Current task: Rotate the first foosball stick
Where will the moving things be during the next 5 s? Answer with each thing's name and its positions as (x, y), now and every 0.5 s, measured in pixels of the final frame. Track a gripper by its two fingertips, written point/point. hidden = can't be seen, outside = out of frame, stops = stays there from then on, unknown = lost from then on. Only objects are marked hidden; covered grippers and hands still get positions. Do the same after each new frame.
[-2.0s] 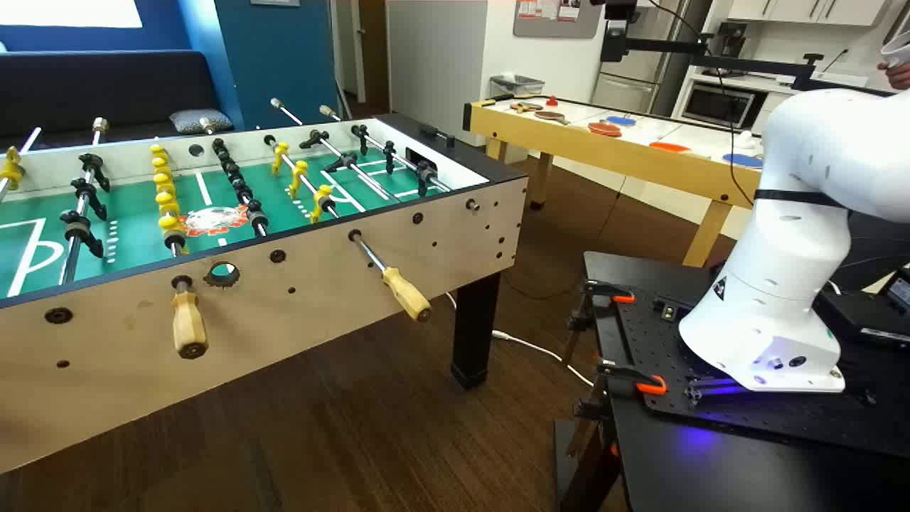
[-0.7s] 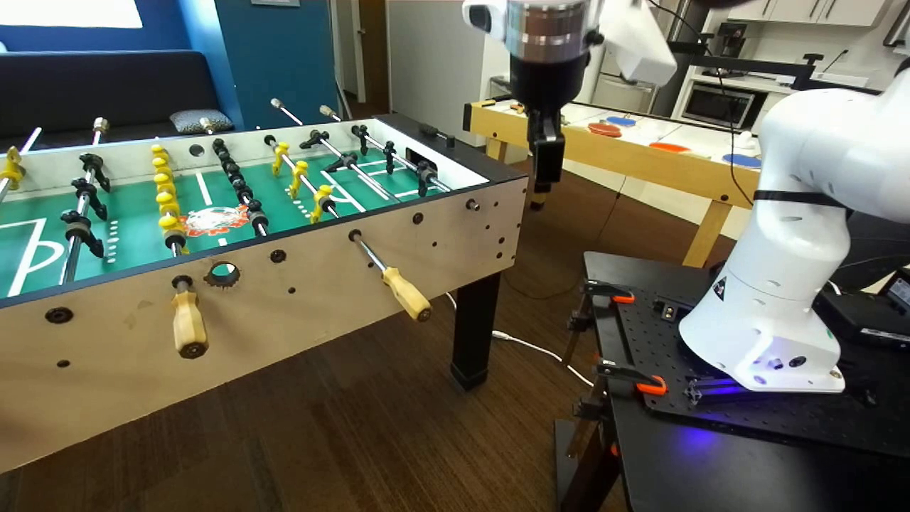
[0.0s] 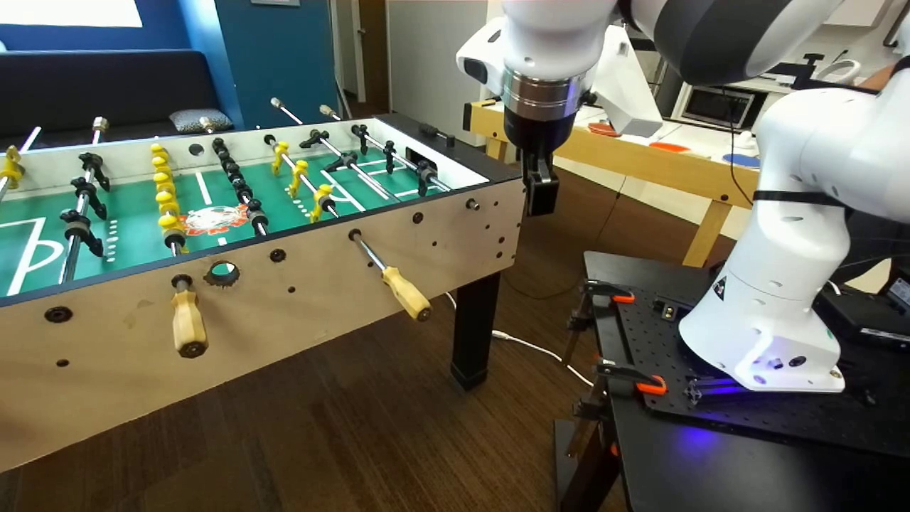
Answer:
gripper: (521, 162)/(532, 213) (499, 183)/(517, 243) (476, 221)/(490, 276) (478, 224)/(497, 276) (474, 236)/(507, 274) (439, 261)/(487, 277) (415, 290)/(466, 287) (418, 290)/(469, 287) (408, 315)/(457, 304) (385, 325)/(434, 305) (386, 331)/(434, 310)

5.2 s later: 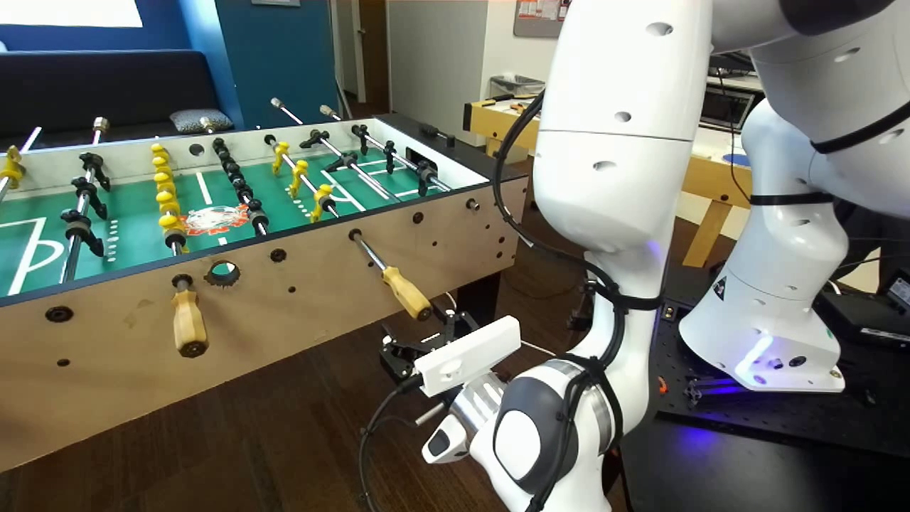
gripper: (388, 329)/(435, 309) (401, 314)/(427, 303) (405, 312)/(426, 304) (409, 314)/(429, 310) (410, 312)/(428, 315) (413, 308)/(425, 319) (416, 306)/(423, 321) (417, 305)/(420, 322) (422, 301)/(415, 321) (426, 298)/(411, 317) (428, 297)/(410, 315)

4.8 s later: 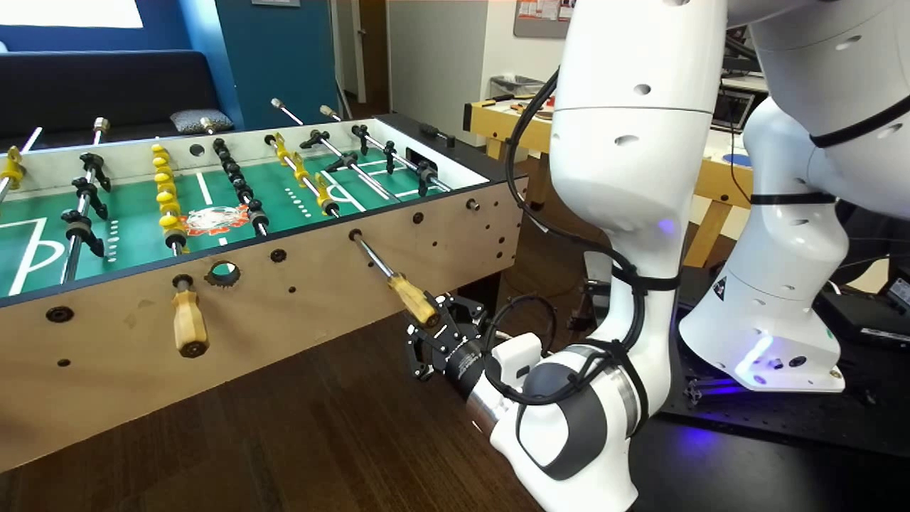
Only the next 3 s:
gripper: (428, 298)/(411, 315) (431, 298)/(409, 319) (453, 307)/(415, 348) (452, 307)/(410, 353) (439, 282)/(394, 334) (431, 226)/(392, 283) (433, 150)/(399, 203)

